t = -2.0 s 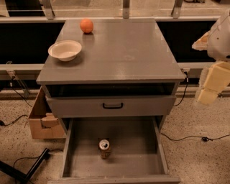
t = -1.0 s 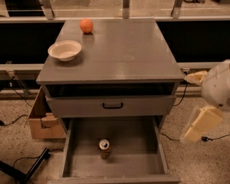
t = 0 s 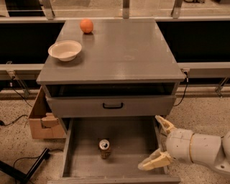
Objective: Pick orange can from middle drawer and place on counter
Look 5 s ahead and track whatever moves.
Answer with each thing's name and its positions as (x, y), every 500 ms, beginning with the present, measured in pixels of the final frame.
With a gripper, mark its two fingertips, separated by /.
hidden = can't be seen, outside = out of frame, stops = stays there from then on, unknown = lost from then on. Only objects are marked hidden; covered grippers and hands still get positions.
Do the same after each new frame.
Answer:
orange can: (105, 149) (105, 149) (105, 149) (105, 149) (105, 149) (105, 149) (105, 149) (105, 149) (106, 151) (107, 152) (116, 139)
white robot gripper with yellow fingers: (139, 167)/(156, 116) (138, 165)/(155, 115) (132, 164)/(149, 118) (118, 158)/(133, 121) (111, 162)/(125, 129) (106, 166)/(117, 135) (99, 165)/(109, 134) (97, 162)/(106, 133) (98, 159)/(104, 137) (98, 156)/(102, 141) (107, 140)/(111, 129)

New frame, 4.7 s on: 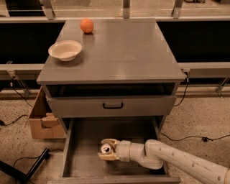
orange can: (107, 152) (121, 133) (136, 114) (145, 102) (146, 103) (145, 105) (144, 97) (143, 75) (142, 49) (144, 35) (148, 38)
white robot gripper with yellow fingers: (98, 155)/(102, 142) (112, 133)/(115, 122) (126, 111)/(129, 102) (135, 97)/(138, 89) (135, 97)/(137, 89) (135, 99)/(136, 91) (134, 88)/(135, 81) (132, 65)/(134, 58) (131, 38)/(135, 32) (133, 24)/(138, 19) (139, 27)/(144, 22)

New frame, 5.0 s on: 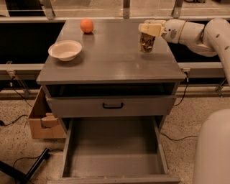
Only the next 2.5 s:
orange can: (148, 38) (146, 40) (145, 42) (144, 43) stops
white robot gripper with yellow fingers: (139, 27)/(144, 22) (137, 28)/(144, 22) (135, 28)/(143, 22) (134, 30)/(147, 21) (139, 31)/(156, 19) (143, 31)/(162, 17)

